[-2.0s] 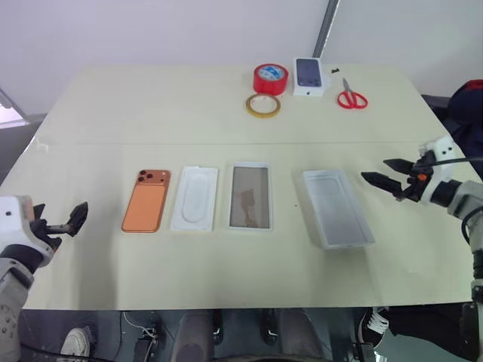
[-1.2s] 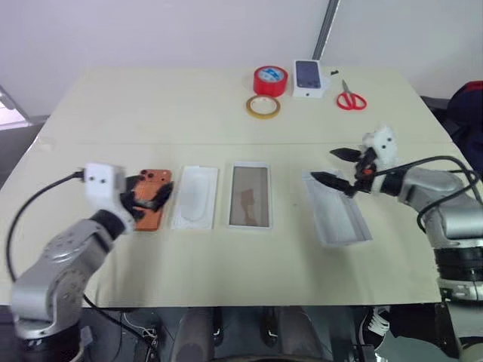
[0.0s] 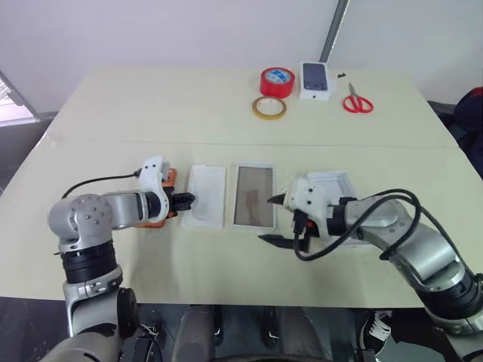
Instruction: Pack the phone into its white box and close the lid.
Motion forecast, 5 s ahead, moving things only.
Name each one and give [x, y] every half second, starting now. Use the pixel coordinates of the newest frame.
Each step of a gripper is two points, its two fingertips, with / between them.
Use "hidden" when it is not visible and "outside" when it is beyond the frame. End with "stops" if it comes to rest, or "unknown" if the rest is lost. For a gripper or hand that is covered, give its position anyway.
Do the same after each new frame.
orange phone: [153, 197] [152, 198] [152, 197] [153, 197] [152, 197] [153, 196] [152, 196] [148, 198] [143, 199] stops
white insert tray: [205, 196] [199, 182] [208, 180] [217, 178] [230, 187] [237, 201] [237, 204] [234, 204] [232, 198] stops
white box base with brown interior: [254, 196] [253, 196] [247, 200] [240, 203] [237, 205] [238, 205] [237, 205] [234, 206] [232, 199] stops
white box lid with orange phone picture: [342, 209] [340, 208] [341, 208] [341, 209] [340, 208] [342, 209] [340, 208] [337, 207] [333, 204] stops
left gripper: [195, 197]/[192, 201] [188, 183]/[185, 189] [197, 182]/[194, 188] [206, 180]/[203, 187] [219, 188]/[217, 194] [226, 199]/[224, 204] [221, 186]/[219, 189] [180, 197]/[164, 188] [180, 222]/[167, 209] [177, 216]/[163, 204] [135, 198]/[131, 203]
right gripper: [257, 236]/[267, 201] [254, 235]/[259, 221] [258, 232]/[261, 212] [261, 229]/[264, 203] [271, 222]/[275, 194] [273, 215]/[279, 189] [269, 196]/[272, 181] [238, 184]/[239, 181] [233, 179]/[235, 176] [223, 181]/[225, 178] [171, 195]/[173, 192]

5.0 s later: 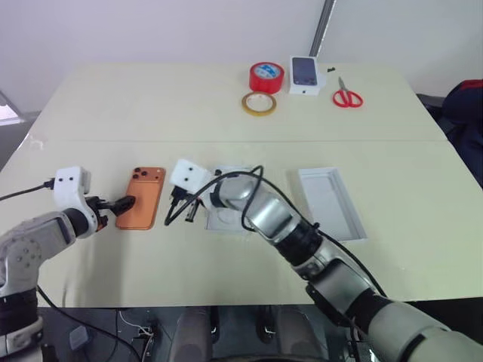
orange phone: [141, 198] [155, 199] [160, 198] [165, 196] [164, 197] [165, 194] [184, 181] [230, 192] [239, 195] [235, 198] [235, 198]
left gripper: [135, 198]/[131, 203] [164, 202]/[142, 210] [172, 201]/[152, 210] [180, 201]/[163, 210] [171, 201]/[163, 208] [166, 197]/[163, 202] [182, 184]/[179, 189] [229, 194]/[225, 199] [238, 196]/[233, 201] [241, 197]/[223, 206] [206, 186]/[186, 183]
right gripper: [171, 195]/[173, 192] [171, 206]/[171, 203] [174, 206]/[174, 203] [177, 207]/[177, 204] [176, 208]/[176, 205] [181, 203]/[182, 200] [219, 182]/[220, 179] [270, 189]/[271, 187] [271, 188]/[272, 186] [271, 185]/[272, 182] [270, 181]/[272, 179]

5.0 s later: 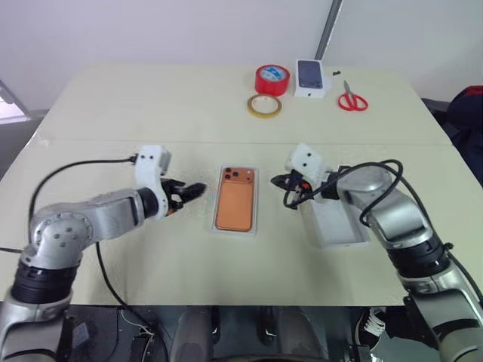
orange phone: [235, 198] [238, 198] [252, 202] [302, 216] [325, 224] [321, 222] [316, 219] [315, 220] [315, 220] [314, 220] [312, 219]
white box base with brown interior: [235, 200] [238, 200] [252, 204] [302, 217] [325, 225] [322, 223] [317, 220] [316, 221] [316, 221] [315, 220] [312, 220]
white box lid with orange phone picture: [335, 208] [339, 209] [343, 210] [358, 213] [373, 212] [370, 210] [368, 210] [371, 210] [371, 210] [374, 194] [307, 163]
left gripper: [206, 186]/[186, 183] [199, 199]/[196, 202] [231, 201]/[229, 204] [279, 215]/[277, 217] [302, 230]/[300, 233] [298, 225]/[296, 227] [293, 219]/[291, 222] [251, 214]/[249, 216] [248, 213]/[246, 215] [249, 214]/[247, 217] [233, 196]/[231, 199]
right gripper: [270, 181]/[272, 179] [264, 197]/[266, 194] [273, 205]/[275, 202] [320, 216]/[320, 213] [339, 217]/[340, 214] [336, 218]/[337, 215] [334, 219]/[334, 216] [352, 213]/[357, 207] [340, 219]/[368, 209] [350, 200]/[361, 197] [293, 165]/[297, 166]

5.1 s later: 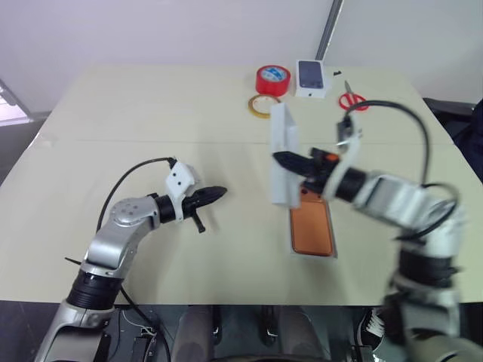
white box lid with orange phone picture: [285, 155] [277, 193] [291, 199] [297, 197] [304, 194] [315, 197] [326, 204] [331, 208] [329, 209] [325, 215] [324, 220]
left gripper: [227, 189]/[225, 192] [249, 192]/[247, 194] [273, 197]/[270, 199] [288, 199]/[286, 201] [298, 197]/[295, 200] [307, 198]/[304, 201] [307, 197]/[305, 200] [297, 192]/[295, 195] [297, 195]/[296, 198] [299, 204]/[297, 206] [299, 208]/[296, 210]
right gripper: [273, 155]/[277, 158] [270, 180]/[274, 182] [295, 188]/[299, 188] [318, 191]/[322, 190] [315, 201]/[318, 198] [325, 214]/[327, 211] [349, 214]/[351, 211] [353, 202]/[355, 200] [346, 203]/[348, 201] [346, 213]/[348, 210] [346, 220]/[347, 217]

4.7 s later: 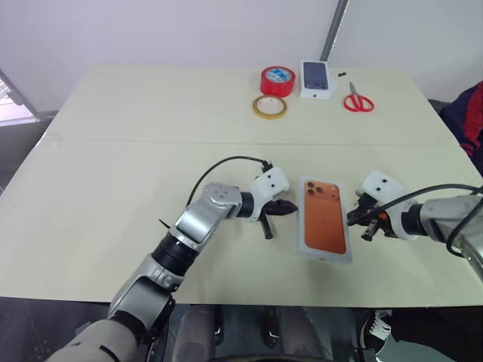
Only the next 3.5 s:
left gripper: [298, 207]/[296, 210] [299, 208]/[297, 210] [294, 213]/[292, 216] [299, 210]/[297, 212] [304, 206]/[302, 208] [306, 207]/[304, 209] [248, 194]/[246, 197] [190, 181]/[188, 184]
right gripper: [346, 218]/[348, 215] [346, 222]/[347, 219] [345, 222]/[346, 219] [341, 235]/[342, 232] [336, 247]/[338, 244] [331, 259]/[332, 256] [341, 218]/[342, 215] [351, 176]/[353, 173]

